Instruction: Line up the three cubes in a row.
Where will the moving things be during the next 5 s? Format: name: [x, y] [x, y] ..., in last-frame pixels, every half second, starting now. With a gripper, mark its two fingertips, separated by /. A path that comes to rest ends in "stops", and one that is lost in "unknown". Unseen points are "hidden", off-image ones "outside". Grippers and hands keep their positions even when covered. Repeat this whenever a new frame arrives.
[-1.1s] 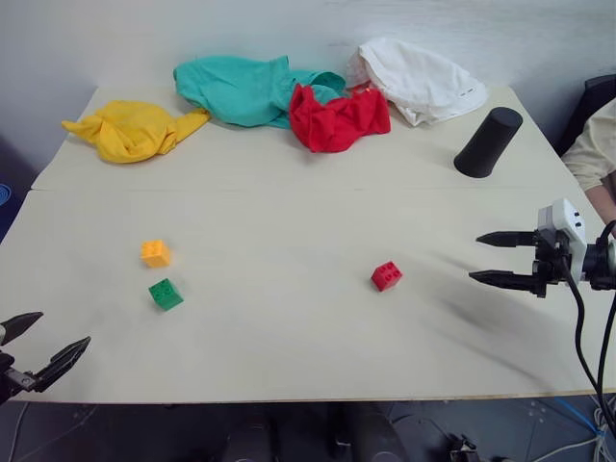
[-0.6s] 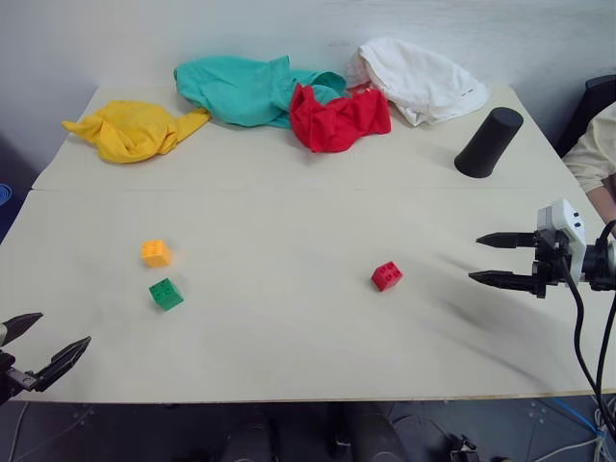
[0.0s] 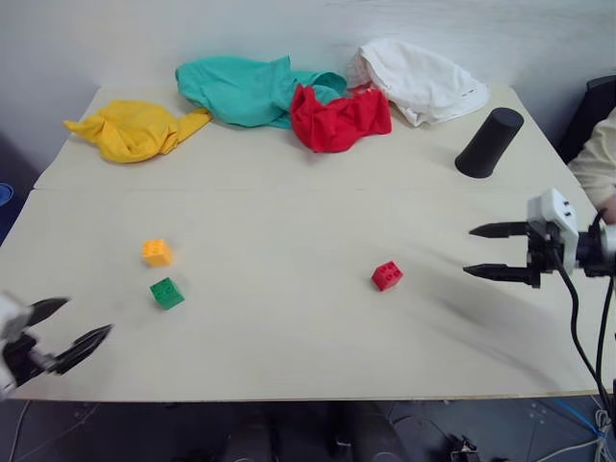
red cube: [387, 275] [387, 275] [387, 274] [383, 275] [371, 298] [370, 309] stops
green cube: [167, 294] hidden hidden hidden hidden hidden hidden [167, 294] [174, 294] [210, 298] [246, 302]
left gripper: [70, 299]/[114, 324] [206, 281]/[216, 335] [248, 281]/[246, 344] [254, 279]/[250, 343] [275, 282]/[269, 346] [289, 279]/[283, 341] [246, 283]/[251, 338] [113, 303]/[151, 336] [149, 282]/[172, 319] [205, 289]/[217, 320] [260, 295]/[261, 320]
right gripper: [469, 232]/[462, 269] [399, 239]/[412, 282] [364, 256]/[383, 291] [369, 271]/[380, 290] [357, 292]/[365, 314] [356, 299]/[360, 327] [351, 285]/[359, 334] [345, 248]/[357, 300] [347, 255]/[365, 311] [359, 267]/[377, 324] [371, 279]/[388, 337]

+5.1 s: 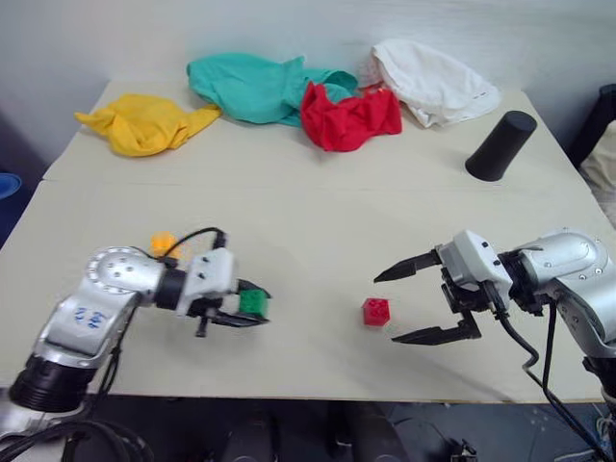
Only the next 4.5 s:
green cube: [253, 303] [282, 312] [294, 309] stops
yellow cube: [157, 251] [157, 251] [157, 251] [157, 251] [157, 251] [162, 249] [163, 243] [179, 258] [207, 287] [227, 307]
left gripper: [271, 296]/[269, 320] [286, 299]/[286, 331] [279, 288]/[280, 330] [173, 294]/[196, 326] [106, 276]/[162, 285] [129, 245]/[189, 248] [144, 237]/[187, 239] [171, 252]/[195, 260] [211, 280]/[219, 297] [239, 299]/[237, 322]
right gripper: [373, 281]/[391, 340] [377, 284]/[392, 342] [377, 282]/[390, 339] [366, 265]/[379, 319] [354, 252]/[367, 305] [349, 253]/[362, 307] [348, 256]/[358, 312] [366, 263]/[373, 317] [395, 271]/[398, 323] [412, 274]/[413, 325]

